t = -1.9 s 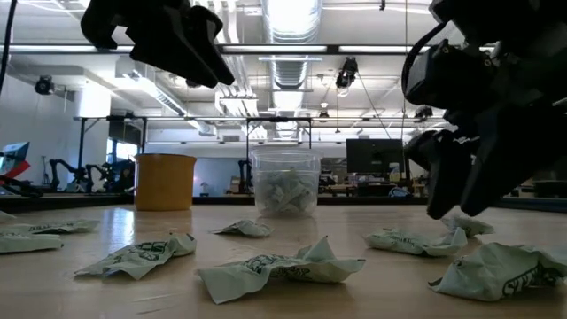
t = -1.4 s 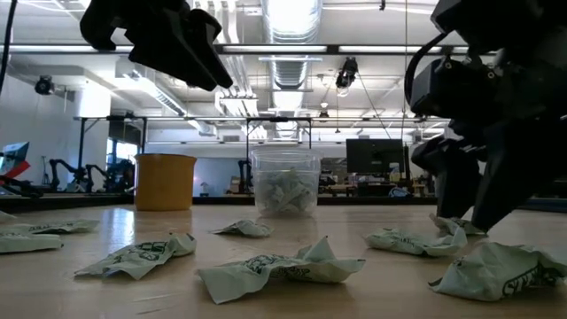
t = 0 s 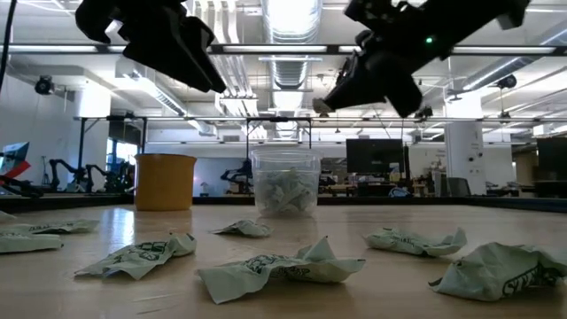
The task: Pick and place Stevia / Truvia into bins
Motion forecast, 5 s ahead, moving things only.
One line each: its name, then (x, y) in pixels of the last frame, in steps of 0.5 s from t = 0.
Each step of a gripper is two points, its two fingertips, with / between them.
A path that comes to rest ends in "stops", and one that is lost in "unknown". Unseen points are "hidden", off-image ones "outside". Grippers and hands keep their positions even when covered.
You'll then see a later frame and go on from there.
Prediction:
pale green sweetener packet: (322, 106) (300, 131) (296, 159) (293, 175) stops
pale green sweetener packet: (57, 228) (57, 228) (57, 228) (57, 228) (56, 227) (56, 226) (55, 225) (59, 221) (114, 192) (233, 133) (276, 140)
robot's left gripper: (221, 89)/(210, 89) (217, 90)/(208, 87) (213, 98)/(203, 96) (159, 130)/(144, 125) (110, 180)/(84, 184) (83, 205)/(60, 213) (62, 223)/(43, 230) (56, 225)/(54, 226) (118, 190)/(118, 190) (243, 122)/(243, 122) (274, 135)/(274, 135)
robot's right gripper: (324, 107)/(324, 107) (302, 133)/(302, 133) (302, 145)/(302, 140) (336, 125)/(331, 120) (384, 118)/(375, 115) (393, 118)/(382, 117) (393, 118)/(383, 118) (393, 118)/(383, 118) (393, 118)/(383, 118) (393, 118)/(383, 118) (399, 129)/(390, 129)

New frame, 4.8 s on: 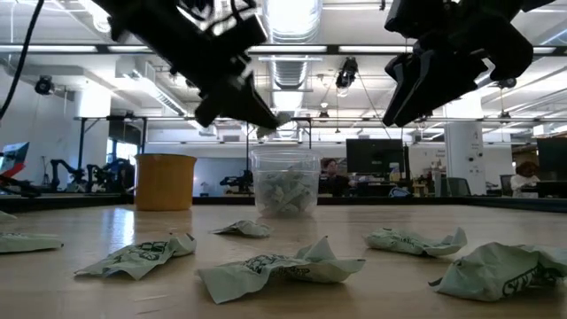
pale green sweetener packet: (274, 125) (280, 162) (282, 169) stops
robot's left gripper: (271, 123)/(271, 124) (274, 138)/(274, 140) (273, 125)/(273, 135) (263, 128)/(261, 139) (265, 122)/(262, 132) (264, 123)/(262, 133) (263, 125)/(261, 135) (263, 125)/(261, 135) (263, 125)/(261, 135) (264, 124)/(261, 135) (239, 128)/(235, 136)
robot's right gripper: (396, 124)/(387, 124) (400, 131)/(392, 132) (469, 149)/(460, 156) outside outside outside outside outside outside outside (464, 132)/(464, 132)

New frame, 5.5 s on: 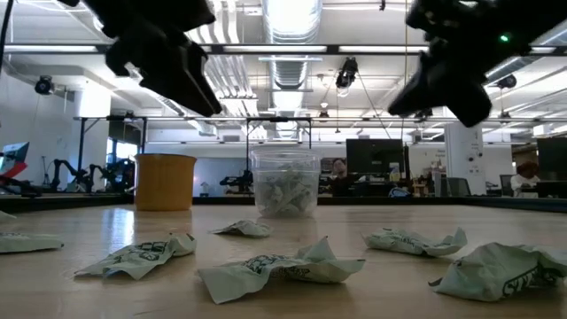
pale green sweetener packet: (407, 115) (344, 115) (297, 127) (283, 151) (283, 163) stops
pale green sweetener packet: (2, 216) (2, 216) (2, 216) (2, 216) (2, 216) (2, 216) (2, 216) (1, 217) (1, 218) (16, 214) (85, 188)
robot's left gripper: (217, 109)/(211, 112) (203, 99)/(192, 97) (205, 93)/(194, 90) (203, 96)/(192, 92) (183, 109)/(171, 106) (62, 153)/(55, 153) (1, 171)/(17, 176) outside outside outside (97, 177)/(96, 177)
robot's right gripper: (390, 110)/(390, 110) (312, 90)/(312, 90) (275, 116)/(275, 116) (263, 140)/(263, 140) (282, 122)/(280, 121) (363, 59)/(353, 65) (393, 56)/(382, 62) stops

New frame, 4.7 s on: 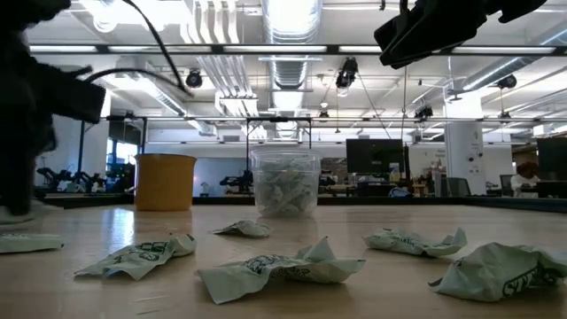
pale green sweetener packet: (27, 212) (124, 173) (221, 133) (273, 124) (288, 150) (293, 164) stops
pale green sweetener packet: (562, 255) (562, 255) (562, 255) (562, 255) (562, 255) (562, 255) (562, 255) (562, 255) (562, 255) (560, 255) (522, 217)
robot's left gripper: (16, 207)/(16, 207) (162, 137)/(161, 137) (242, 95)/(242, 95) (268, 129)/(268, 129) (273, 125)/(275, 131) (258, 113)/(260, 120) (252, 120)/(252, 128) (249, 124)/(249, 132) stops
robot's right gripper: (391, 58)/(384, 62) (391, 58)/(384, 62) (393, 64)/(387, 67) (397, 72)/(391, 75) (408, 93)/(402, 97) (503, 84)/(486, 91) (560, 151)/(538, 158) outside outside outside/(562, 247) outside/(564, 253)

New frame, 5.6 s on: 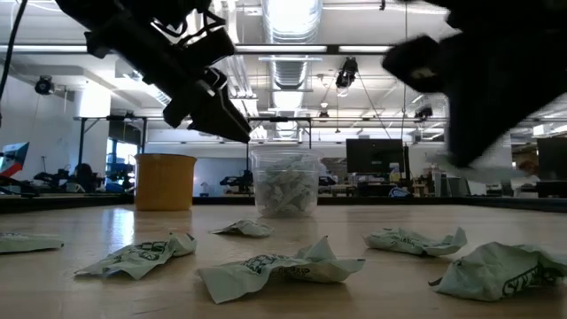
pale green sweetener packet: (476, 170) (325, 116) (291, 144) (293, 162) stops
pale green sweetener packet: (23, 242) (23, 242) (23, 242) (23, 242) (23, 242) (23, 242) (23, 242) (23, 242) (28, 241) (36, 239) (77, 209)
robot's left gripper: (246, 128)/(245, 137) (226, 137)/(225, 143) (222, 121)/(217, 123) (222, 120)/(217, 122) (208, 128)/(198, 128) (126, 145)/(94, 127) (57, 174)/outside (34, 237)/outside (28, 245)/outside (33, 242)/(0, 248) (58, 227)/(34, 232)
robot's right gripper: (454, 165)/(454, 165) (322, 110)/(322, 110) (290, 140)/(290, 140) (298, 149)/(297, 143) (336, 118)/(335, 112) (437, 122)/(429, 120) (453, 108)/(446, 109) (453, 109)/(446, 110) (452, 109)/(446, 110) stops

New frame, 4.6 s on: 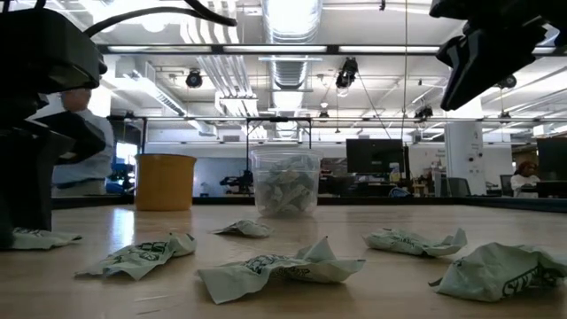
pale green sweetener packet: (37, 238) (96, 194) (208, 135) (273, 129) (282, 151) (282, 160) stops
pale green sweetener packet: (416, 242) (416, 242) (416, 242) (416, 242) (416, 242) (416, 242) (416, 242) (416, 242) (416, 242) (410, 243) (403, 244)
robot's left gripper: (34, 242)/(4, 247) (77, 211)/(55, 216) (213, 117)/(210, 124) (275, 118)/(276, 124) (275, 137)/(276, 142) (272, 128)/(273, 137) (248, 103)/(238, 109) (241, 96)/(227, 101) stops
robot's right gripper: (450, 108)/(445, 109) (449, 107)/(444, 108) (448, 107)/(443, 107) (443, 103)/(439, 104) (443, 103)/(438, 104) (446, 101)/(437, 103) (464, 129)/(441, 134) (438, 151)/(395, 154) (444, 199)/(381, 193) (448, 211)/(371, 202) (440, 252)/(366, 235)

